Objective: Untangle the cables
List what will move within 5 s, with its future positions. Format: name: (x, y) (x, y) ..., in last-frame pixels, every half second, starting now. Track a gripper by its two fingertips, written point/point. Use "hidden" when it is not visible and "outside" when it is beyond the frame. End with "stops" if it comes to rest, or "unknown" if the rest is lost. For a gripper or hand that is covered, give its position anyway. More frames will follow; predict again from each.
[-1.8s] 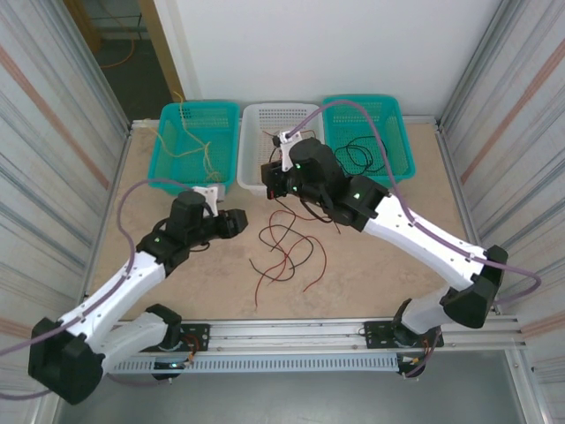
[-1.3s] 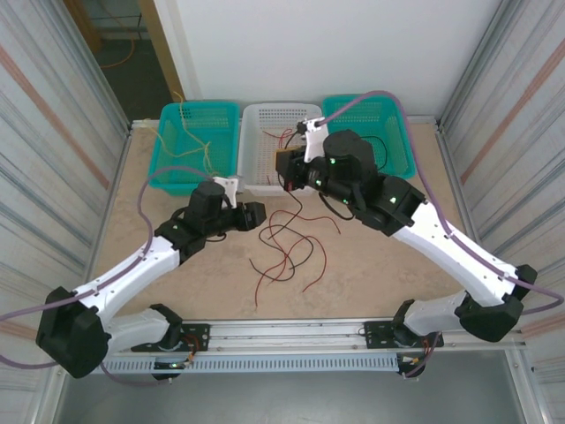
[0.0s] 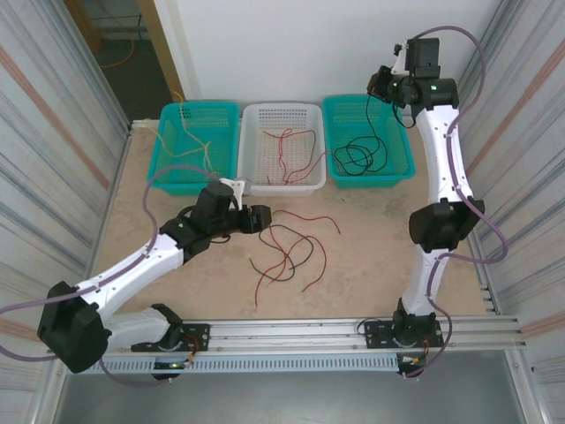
black cable: (371, 131) (341, 131) (339, 135) (344, 141) (348, 146) stops
red cable: (296, 262) (296, 262) (296, 262) (296, 262) (296, 262) (296, 262) (297, 259) (301, 244) (301, 219) (287, 186) (277, 151)
robot's left gripper: (253, 212)/(268, 212) (242, 209)/(258, 209) (242, 213)/(258, 212) (252, 218)/(266, 218) (264, 233)/(277, 233) (290, 233)/(302, 237) (295, 236)/(304, 240) (300, 236)/(300, 236) (300, 199)/(301, 199) (272, 165)/(272, 165) (253, 117)/(254, 117)
robot's right gripper: (375, 82)/(376, 83) (327, 78)/(328, 79) (375, 75)/(376, 75) (363, 120)/(376, 126) (339, 178)/(355, 182) (347, 198)/(361, 204) (358, 192)/(372, 200) (360, 188)/(375, 197) (341, 186)/(355, 193) (325, 186)/(339, 190) (321, 188)/(336, 193)

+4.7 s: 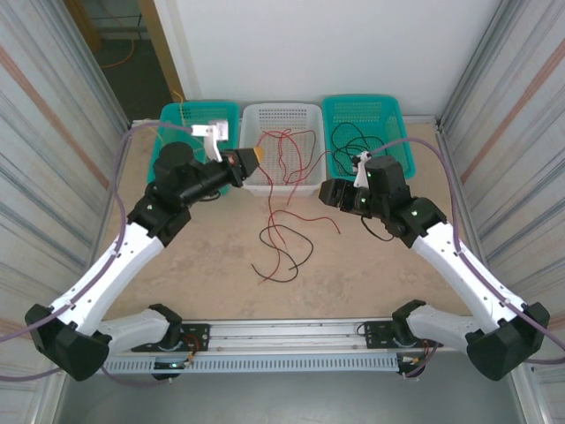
red cable: (278, 177) (276, 134) (280, 132) (274, 141) (279, 155) stops
red cable: (288, 231) (288, 231) (288, 231) (288, 231) (288, 231) (288, 231) (283, 233) (277, 235) (268, 235) (255, 220) (256, 190)
robot's left gripper: (260, 150)/(260, 150) (256, 104)/(257, 104) (265, 102)/(265, 102) (253, 92)/(263, 90) (244, 114)/(257, 112) (228, 207)/(237, 206) (226, 224)/(234, 223) (231, 227)/(238, 226) (233, 230)/(241, 229) (240, 229)/(248, 228) (242, 225)/(250, 224)
robot's right gripper: (323, 187)/(337, 192) (319, 190)/(334, 194) (319, 192)/(334, 195) (321, 192)/(336, 196) (312, 200)/(327, 203) (279, 240)/(291, 241) (270, 236)/(279, 236) (270, 239)/(272, 239) (254, 235)/(255, 234) (245, 214)/(245, 213) (253, 180)/(253, 180)

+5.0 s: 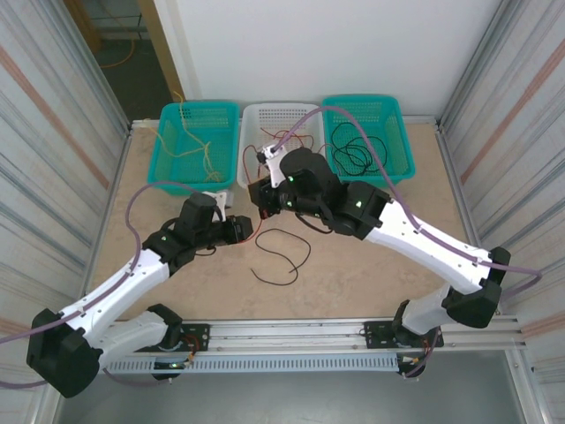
red cable: (256, 190) (287, 126) (282, 120) (280, 148) stops
black cable: (283, 257) (283, 257) (283, 257) (283, 257) (283, 257) (283, 257) (283, 257) (283, 257) (284, 257) (284, 257) (281, 243)
robot's left gripper: (242, 225)/(250, 224) (242, 226)/(251, 225) (243, 228)/(252, 227) (239, 229)/(253, 227) (247, 240)/(262, 238) (260, 243)/(273, 242) (259, 249)/(276, 248) (263, 248)/(279, 247) (259, 246)/(273, 246) (263, 245)/(275, 245) (271, 239)/(272, 239)
robot's right gripper: (252, 183)/(253, 182) (282, 114)/(283, 114) (281, 93)/(282, 93) (275, 112)/(289, 113) (305, 143)/(320, 144) (318, 187)/(334, 188) (323, 185)/(338, 186) (324, 185)/(339, 186) stops

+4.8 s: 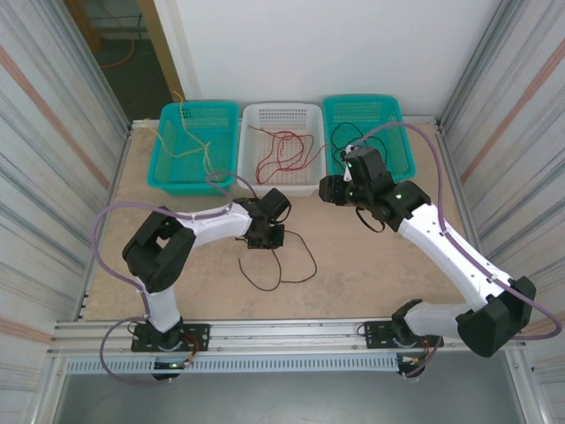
black cable: (280, 261) (282, 210) (271, 183) (269, 179) (266, 176) (264, 177) (265, 178) (265, 180) (267, 187) (267, 193) (280, 175)
robot's left gripper: (270, 243)/(271, 243) (268, 200)/(268, 200) (251, 173)/(252, 173) (246, 162)/(246, 162) (246, 165)/(246, 165) (243, 166)/(244, 166) (244, 167)/(244, 166) (242, 167)/(243, 167) (238, 168)/(238, 168) (239, 175)/(242, 174) (234, 183)/(248, 181)
robot's right gripper: (327, 184)/(342, 185) (321, 186)/(339, 187) (294, 192)/(312, 193) (285, 190)/(303, 192) (287, 182)/(304, 184) (289, 183)/(300, 184) (284, 182)/(301, 184) (289, 180)/(291, 180) (304, 185)/(305, 185) (299, 198)/(300, 198) (318, 164)/(318, 164)

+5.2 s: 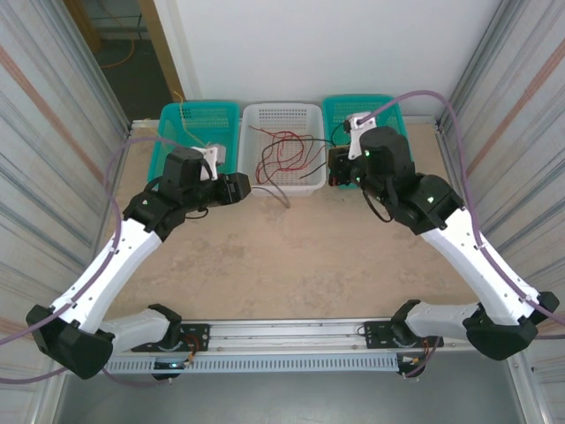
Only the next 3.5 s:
black cable: (287, 165) (330, 120) (344, 133) (358, 147) stops
robot's left gripper: (234, 185)/(248, 183) (232, 194)/(245, 192) (228, 202)/(241, 200) (227, 202)/(241, 200) (198, 191)/(227, 187) (167, 199)/(202, 195) (160, 203)/(192, 201) (166, 204)/(197, 204)
robot's right gripper: (335, 148)/(335, 148) (379, 95)/(380, 95) (407, 94)/(408, 94) (392, 117)/(400, 121) (385, 128)/(410, 139) (379, 203)/(410, 214) (410, 215)/(440, 230) (385, 202)/(415, 208)

